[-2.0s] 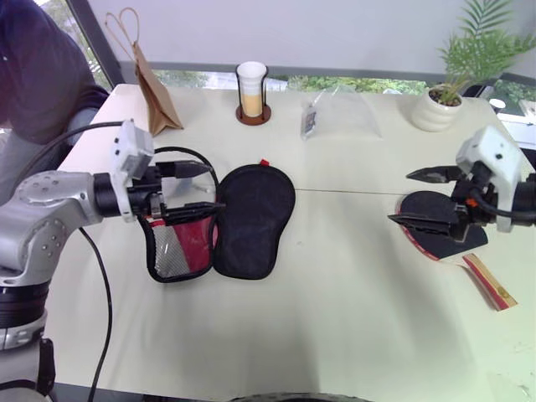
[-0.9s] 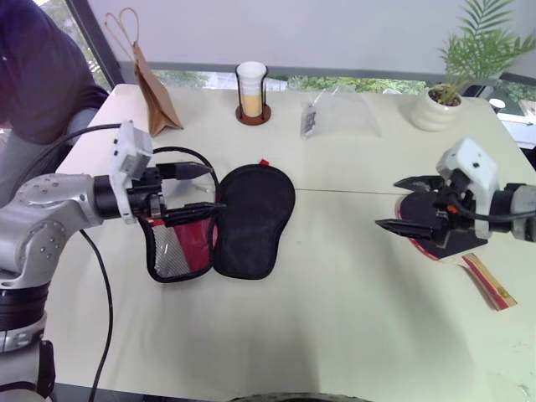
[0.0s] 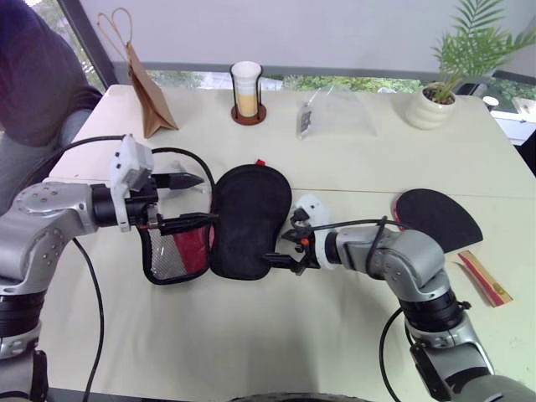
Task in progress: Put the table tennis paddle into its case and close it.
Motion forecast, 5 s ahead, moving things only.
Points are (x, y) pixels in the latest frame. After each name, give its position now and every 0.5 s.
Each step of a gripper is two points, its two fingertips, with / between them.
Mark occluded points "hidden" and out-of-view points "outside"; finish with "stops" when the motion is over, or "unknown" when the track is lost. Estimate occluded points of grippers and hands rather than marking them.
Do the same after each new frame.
black table tennis paddle: (445, 234) (439, 232) (445, 234) (445, 234) (445, 234) (448, 237) (448, 237) (441, 240) (367, 216) (336, 214) (324, 214)
red and black paddle case: (214, 217) (209, 217) (245, 240) (291, 245) (296, 248) stops
light blue plush keychain: (172, 183) (167, 183) (191, 202) (226, 210) (231, 211) stops
left gripper: (205, 181)/(219, 217) (201, 182)/(216, 219) (203, 177)/(218, 213) (209, 176)/(224, 212) (218, 180)/(231, 216) (233, 179)/(243, 217) (236, 178)/(245, 216) (235, 178)/(245, 215) (249, 176)/(256, 213) (251, 177)/(258, 215) (247, 180)/(254, 217)
right gripper: (281, 236)/(261, 257) (264, 234)/(258, 242) (322, 235)/(318, 240) (363, 232)/(361, 238) (374, 207)/(368, 237) (490, 244)/(460, 269) (487, 260)/(456, 276) (462, 268)/(456, 273) (395, 244)/(389, 249) (362, 238)/(356, 243) (347, 233)/(339, 241)

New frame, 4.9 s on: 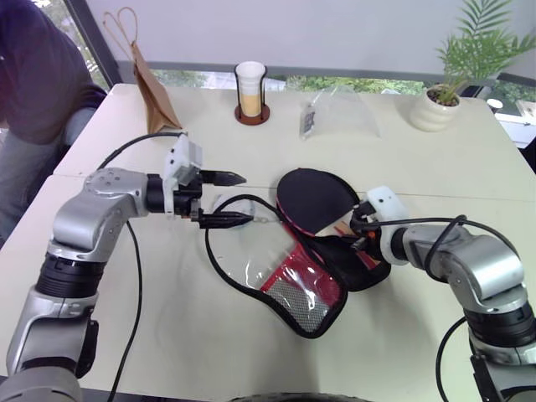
black table tennis paddle: (324, 214) (325, 216) (325, 216) (325, 216) (325, 216) (325, 216) (324, 215) (328, 237) (333, 273) (333, 279) (332, 278)
red and black paddle case: (298, 249) (298, 249) (298, 249) (308, 244) (328, 230) (332, 227) (331, 226) (332, 247) (334, 283) (333, 290) (332, 288)
light blue plush keychain: (234, 212) (234, 212) (234, 212) (234, 212) (234, 212) (234, 212) (234, 212) (239, 215) (248, 221) stops
left gripper: (247, 180)/(255, 218) (245, 178)/(252, 215) (192, 204)/(194, 242) (261, 213)/(264, 253) (320, 196)/(318, 226) (291, 175)/(289, 214) (261, 172)/(267, 213) (256, 171)/(265, 212) (255, 172)/(265, 213) (250, 180)/(257, 221) (243, 191)/(247, 230)
right gripper: (348, 237)/(342, 241) (344, 218)/(330, 240) (363, 176)/(337, 205) (391, 162)/(363, 192) (418, 185)/(388, 206) (390, 215)/(369, 229) (366, 224)/(354, 234) (359, 257)/(355, 263) (361, 304)/(356, 311) (348, 291)/(342, 306) (331, 262)/(323, 288)

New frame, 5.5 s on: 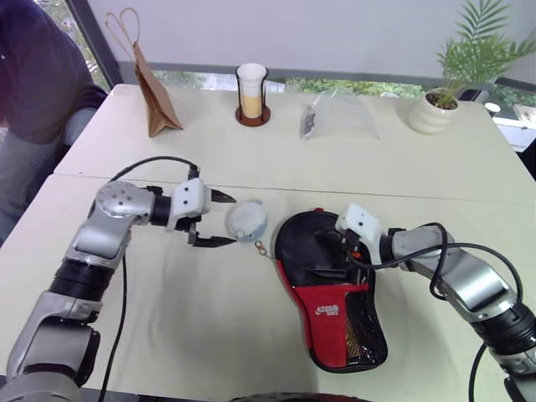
black table tennis paddle: (331, 276) (331, 276) (332, 278) (336, 281) (336, 283) stops
red and black paddle case: (331, 287) (331, 287) (332, 289) (336, 292) (337, 295) stops
light blue plush keychain: (246, 221) (253, 218) (284, 210) (341, 197) (395, 189) (386, 223) (392, 232) (396, 234) (397, 236) (398, 239) (405, 255)
left gripper: (237, 201)/(237, 240) (250, 208)/(250, 229) (283, 202)/(282, 213) (341, 191)/(339, 201) (395, 185)/(392, 195) (382, 206)/(374, 222) (346, 187)/(346, 218) (330, 230)/(332, 262) (335, 246)/(337, 279) (343, 243)/(342, 278) (347, 243)/(345, 279)
right gripper: (314, 234)/(305, 270) (314, 234)/(305, 270) (319, 238)/(309, 273) (324, 244)/(312, 276) (325, 250)/(312, 280) (324, 249)/(311, 280) (348, 221)/(329, 250) (412, 199)/(384, 227) (422, 210)/(403, 235) (407, 227)/(399, 241) (410, 249)/(406, 260)

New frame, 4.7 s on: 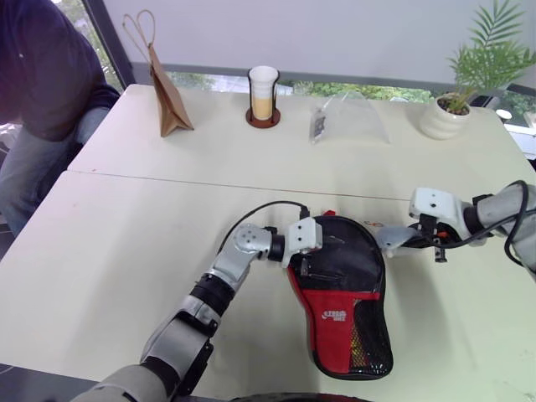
black table tennis paddle: (338, 283) (341, 286) (344, 291) (344, 291) (344, 294) (339, 301) (326, 288) (312, 271) (320, 274) (324, 276) (325, 277)
red and black paddle case: (339, 295) (341, 298) (344, 302) (344, 303) (343, 306) (337, 312) (325, 298) (312, 281) (320, 284) (324, 286) (325, 287)
light blue plush keychain: (398, 240) (413, 271) (432, 310) (432, 340) (416, 374) (425, 387) (393, 324) (363, 255) (383, 325) (404, 385) (411, 359)
left gripper: (346, 242)/(343, 278) (348, 243)/(346, 280) (350, 245)/(349, 282) (351, 245)/(350, 282) (353, 246)/(351, 282) (353, 246)/(352, 281) (339, 244)/(338, 278) (325, 241)/(325, 276) (348, 245)/(346, 278) (355, 245)/(353, 279) (355, 243)/(352, 276)
right gripper: (400, 234)/(397, 244) (418, 265)/(415, 277) (440, 305)/(436, 319) (436, 338)/(435, 352) (420, 371)/(421, 385) (427, 390)/(430, 400) (394, 323)/(395, 336) (363, 251)/(363, 263) (386, 320)/(387, 333) (406, 383)/(407, 391) (412, 358)/(414, 364)

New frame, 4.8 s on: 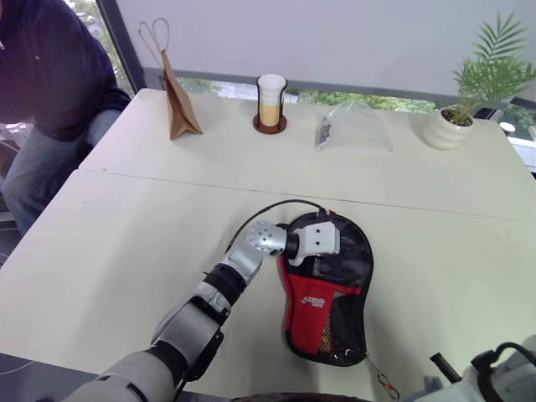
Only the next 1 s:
light blue plush keychain: (426, 398) (388, 301) (393, 287)
left gripper: (358, 245)/(355, 280) (350, 240)/(348, 271) (308, 200)/(310, 232)
right gripper: (425, 400)/(428, 400) (392, 294)/(393, 307) (407, 242)/(413, 270)

